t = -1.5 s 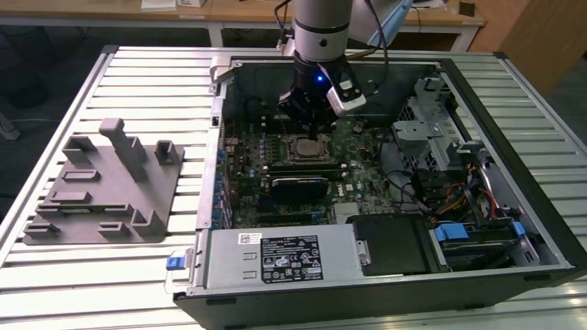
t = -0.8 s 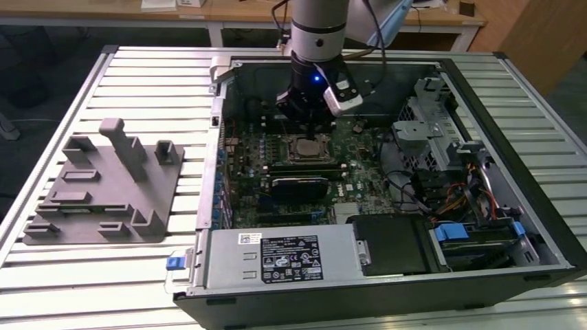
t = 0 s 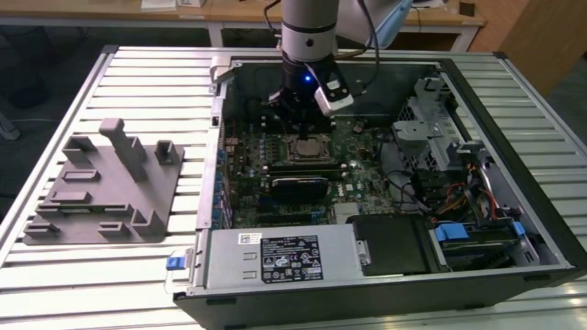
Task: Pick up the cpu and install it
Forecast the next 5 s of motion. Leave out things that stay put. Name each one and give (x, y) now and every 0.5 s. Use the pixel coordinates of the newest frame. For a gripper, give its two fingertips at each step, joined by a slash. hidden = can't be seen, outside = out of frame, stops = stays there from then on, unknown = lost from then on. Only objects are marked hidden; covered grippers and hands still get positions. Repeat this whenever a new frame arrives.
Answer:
gripper: (301, 137)/(301, 137) (293, 137)/(293, 137) (285, 137)/(285, 137) (280, 137)/(280, 137) (276, 137)/(276, 137) (275, 133)/(275, 133) (275, 130)/(275, 130) (275, 128)/(275, 128) (274, 126)/(274, 126) stops

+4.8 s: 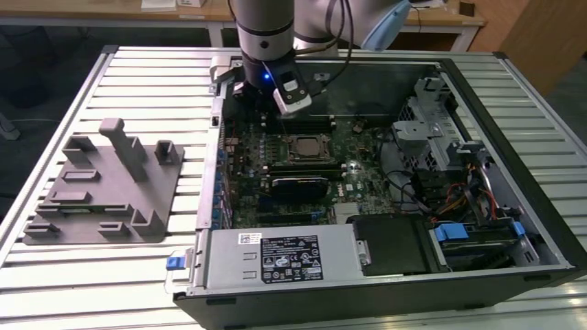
metal CPU socket lever: (281, 122) (281, 122) (281, 122) (281, 122) (283, 122) (286, 121) (290, 121) (294, 122) (299, 125) (304, 128) (304, 128)
gripper: (272, 123)/(272, 123) (272, 120)/(272, 120) (272, 118)/(272, 118) (272, 116)/(272, 116) (272, 115)/(272, 115) (274, 115)/(273, 115) (281, 115)/(281, 115) (290, 115)/(290, 115) (294, 115)/(294, 115) (296, 117)/(295, 117) (298, 119)/(297, 119)

